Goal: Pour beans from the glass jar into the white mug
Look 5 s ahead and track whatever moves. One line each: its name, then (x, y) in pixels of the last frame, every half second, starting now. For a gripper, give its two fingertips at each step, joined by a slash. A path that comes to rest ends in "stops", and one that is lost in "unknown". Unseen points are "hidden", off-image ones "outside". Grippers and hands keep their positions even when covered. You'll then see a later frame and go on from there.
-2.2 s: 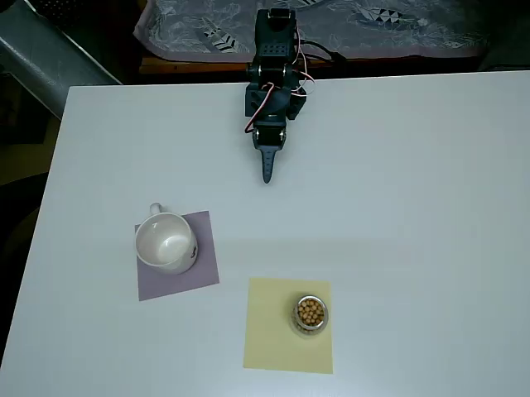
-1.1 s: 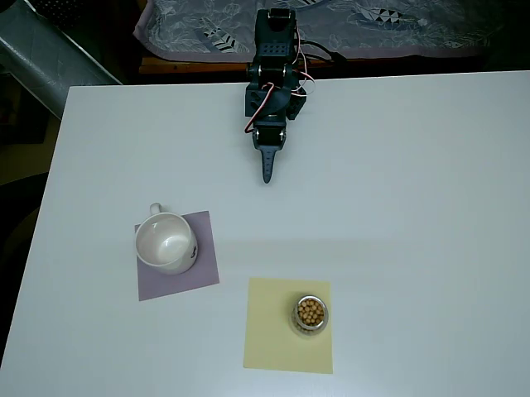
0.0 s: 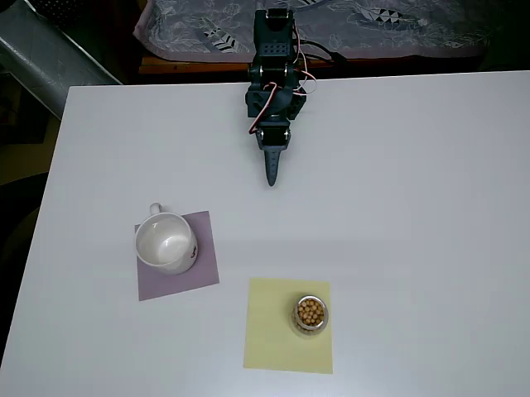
glass jar of beans: (310, 315) (310, 315) (310, 315) (310, 315) (306, 316) (301, 313) (284, 282) (250, 243) (225, 236) (208, 244) (206, 247)
gripper: (270, 186)/(270, 187) (241, 174)/(271, 183) (241, 223)/(310, 235) (263, 288)/(330, 291) (271, 326)/(335, 327) (292, 332)/(326, 330) (276, 302)/(309, 301) (240, 248)/(259, 247) (225, 249)/(233, 251) (211, 260)/(214, 263) (208, 260)/(204, 263)

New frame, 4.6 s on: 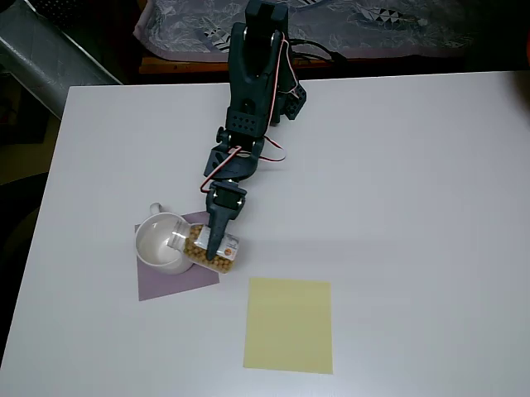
glass jar of beans: (205, 246) (206, 247) (205, 246) (203, 245) (202, 245) (201, 244) (201, 241) (245, 234) (283, 238) (289, 293) (291, 305)
gripper: (207, 259)/(208, 263) (209, 260)/(204, 263) (209, 257)/(196, 260) (212, 259)/(194, 260) (212, 259)/(192, 259) (209, 258)/(189, 258) (207, 256)/(193, 257) (236, 250)/(253, 249) (272, 251)/(304, 252) (276, 303)/(309, 303) (276, 333)/(311, 333)

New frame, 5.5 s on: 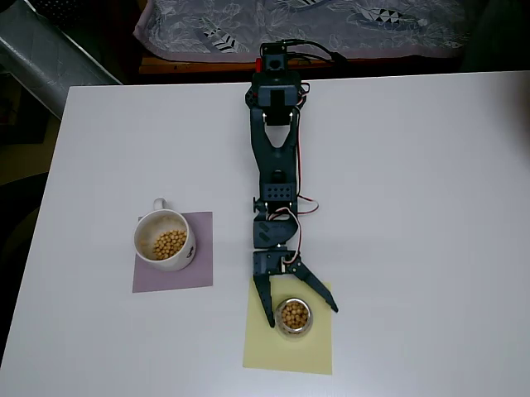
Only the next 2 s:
gripper: (276, 324)/(333, 324) (263, 257)/(300, 249) (261, 213)/(267, 213) (263, 196)/(263, 197) (265, 190)/(265, 190)

